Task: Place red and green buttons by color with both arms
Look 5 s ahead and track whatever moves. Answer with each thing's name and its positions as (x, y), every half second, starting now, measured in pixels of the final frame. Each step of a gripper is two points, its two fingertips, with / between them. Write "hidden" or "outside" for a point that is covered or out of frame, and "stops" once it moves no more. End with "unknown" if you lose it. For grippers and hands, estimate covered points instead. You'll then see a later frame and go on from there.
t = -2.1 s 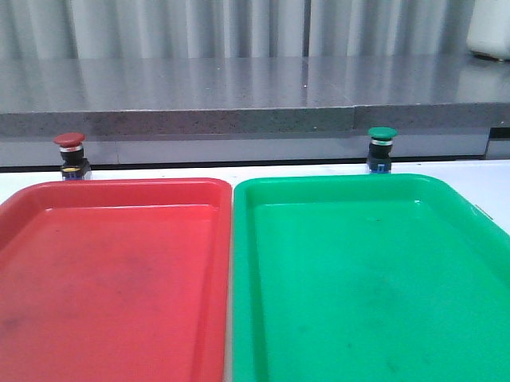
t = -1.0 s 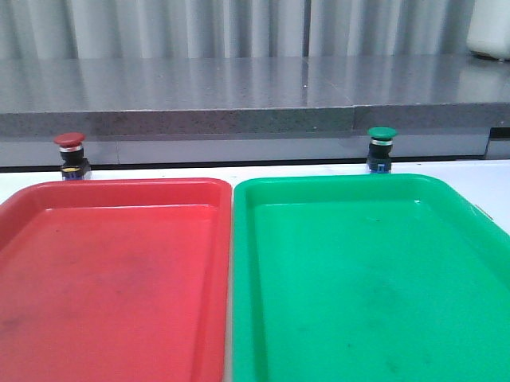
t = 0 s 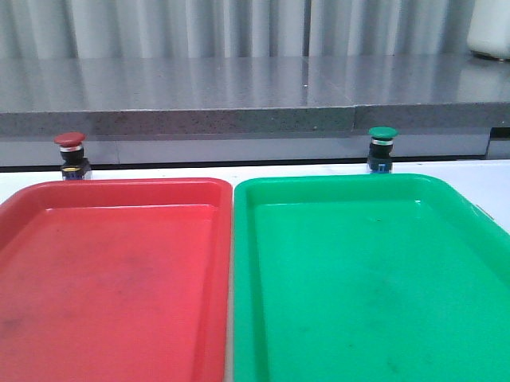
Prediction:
red push button: (73, 159) (73, 159) (73, 159) (73, 159) (73, 159) (73, 157) (70, 153) (67, 181) (65, 245) stops
robot's left gripper: outside outside outside outside (23, 92)/(75, 96) (61, 152)/(105, 155) (65, 109)/(89, 110) (71, 172)/(100, 175) (70, 228)/(101, 233) (65, 156)/(118, 160) outside

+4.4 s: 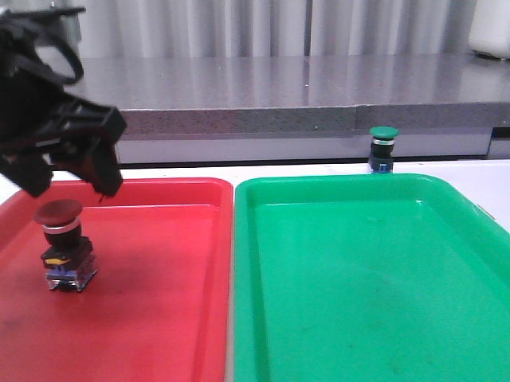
green push button: (381, 153) (381, 153) (381, 153) (381, 153) (381, 153) (381, 153) (381, 153) (381, 153) (380, 145) (379, 135) (386, 171)
robot's left gripper: (69, 199)/(121, 204) outside outside outside stops
robot's right gripper: outside outside outside outside outside (484, 54)/outside (373, 106)/(422, 106) (364, 138)/(409, 138) (373, 138)/(402, 139) (370, 83)/(403, 82) (368, 201)/(405, 194)

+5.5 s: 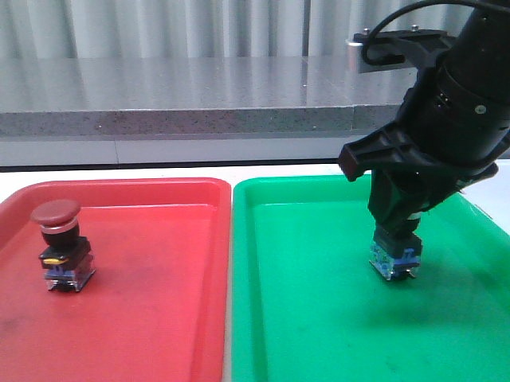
green push button: (398, 236) (406, 244) stops
robot's right gripper: (369, 220)/(406, 212) (371, 224)/(418, 213) (407, 34)/(446, 29) outside outside outside outside outside outside outside outside

